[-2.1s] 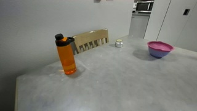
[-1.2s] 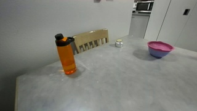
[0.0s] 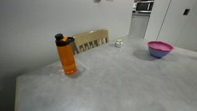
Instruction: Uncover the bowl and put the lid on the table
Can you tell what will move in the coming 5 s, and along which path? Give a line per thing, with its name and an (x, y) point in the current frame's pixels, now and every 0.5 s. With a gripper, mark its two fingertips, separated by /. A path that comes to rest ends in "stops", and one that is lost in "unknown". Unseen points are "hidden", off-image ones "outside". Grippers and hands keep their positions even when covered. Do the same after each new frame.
gripper: outside outside outside outside outside outside outside outside outside outside (195, 20)/(194, 22)

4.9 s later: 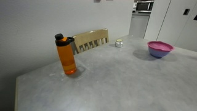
pink lid: (160, 46) (160, 46) (160, 46) (160, 46) (160, 46) (161, 46) (160, 45) (157, 45) (155, 43) (150, 41) (145, 41)
gripper: outside (181, 29)/(179, 32) (171, 35)/(170, 39) (167, 41)/(163, 46) (161, 43)/(158, 48) (159, 47)/(156, 51) (156, 47)/(155, 49) (154, 47)/(153, 48) (152, 43)/(151, 44) (149, 40)/(148, 41) (142, 39)/(142, 40)

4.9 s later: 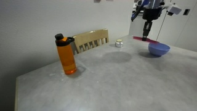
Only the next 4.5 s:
pink lid: (146, 40) (142, 42) (135, 50) (130, 57) (124, 64) (120, 65) (115, 65) stops
gripper: (144, 39)/(144, 40) (140, 40)/(139, 41) (131, 47)/(130, 47) (121, 57)/(120, 57) (116, 64)/(115, 64) (111, 67)/(110, 68) (109, 67)/(107, 68) (111, 65)/(104, 67) (114, 56)/(105, 59) (122, 45)/(114, 49)

